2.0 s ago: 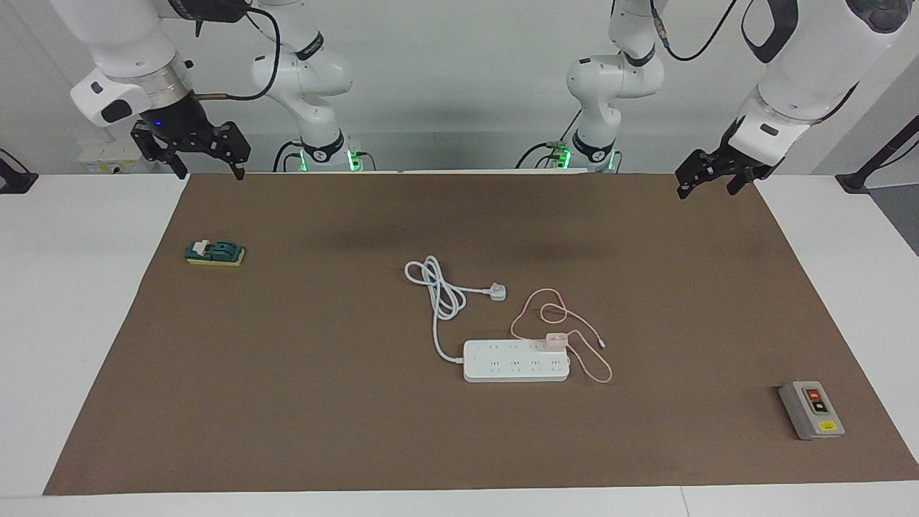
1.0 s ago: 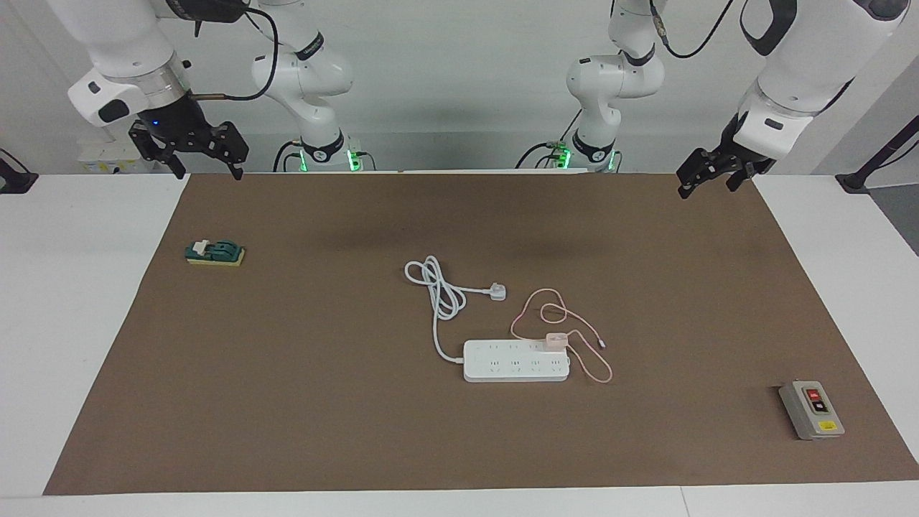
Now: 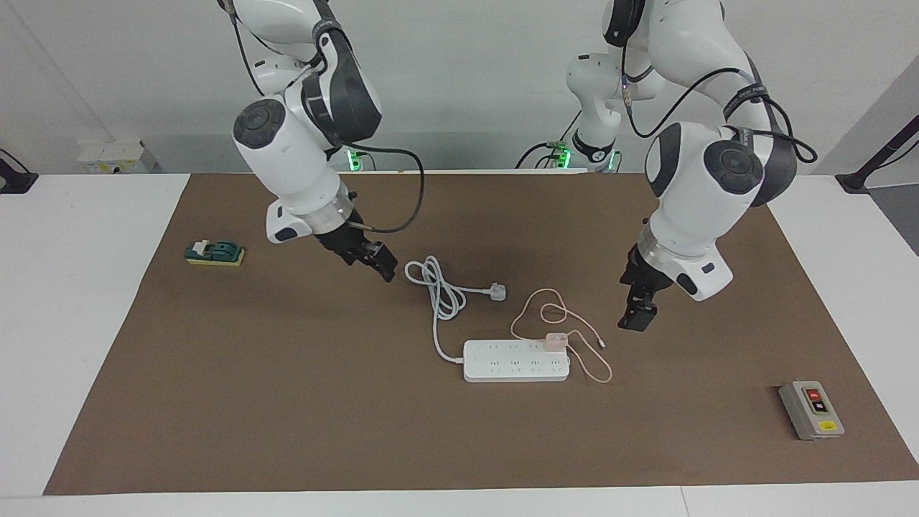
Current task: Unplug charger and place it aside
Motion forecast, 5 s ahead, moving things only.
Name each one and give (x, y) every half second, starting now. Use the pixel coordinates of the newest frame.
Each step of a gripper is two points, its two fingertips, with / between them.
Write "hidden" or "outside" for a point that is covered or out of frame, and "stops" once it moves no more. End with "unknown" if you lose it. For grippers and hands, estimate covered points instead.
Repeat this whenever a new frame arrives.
pink charger with cable: (556, 342) (556, 342) (556, 342) (556, 342) (556, 342) (556, 342) (556, 342) (556, 342) (566, 339) (610, 326) (684, 300)
robot's left gripper: (628, 323)/(629, 282) (585, 366)/(580, 327) (567, 364)/(566, 326) (563, 360)/(562, 327) (562, 351)/(562, 338) (562, 351)/(562, 338) (562, 351)/(562, 338) (562, 351)/(562, 338) (563, 350)/(563, 338) (626, 335)/(626, 322) (706, 306)/(708, 293)
robot's right gripper: (355, 262)/(390, 277) (474, 305)/(489, 338) (495, 330)/(503, 366) (493, 335)/(500, 373) (495, 335)/(503, 373) (487, 342)/(495, 379) stops

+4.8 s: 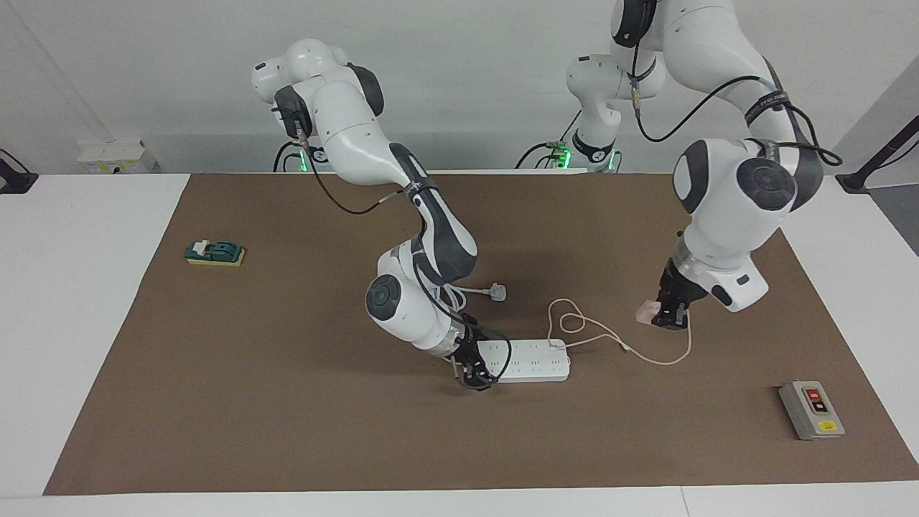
pink charger with cable: (649, 312) (737, 283) (731, 274) (719, 290) (711, 327) stops
robot's left gripper: (671, 319)/(672, 305) (743, 295)/(747, 283) (745, 285)/(754, 276) (726, 280)/(737, 270) (734, 281)/(762, 258) (712, 251)/(752, 236) (707, 206)/(751, 193) (702, 199)/(747, 189) (695, 178)/(741, 168) (697, 173)/(744, 167) (691, 177)/(739, 173)
robot's right gripper: (486, 343)/(494, 381) (463, 321)/(471, 362) (385, 263)/(399, 302) (286, 231)/(319, 254) (201, 205)/(255, 206) (171, 171)/(226, 167) (175, 174)/(229, 171) (177, 173)/(231, 171) (182, 173)/(235, 172) stops

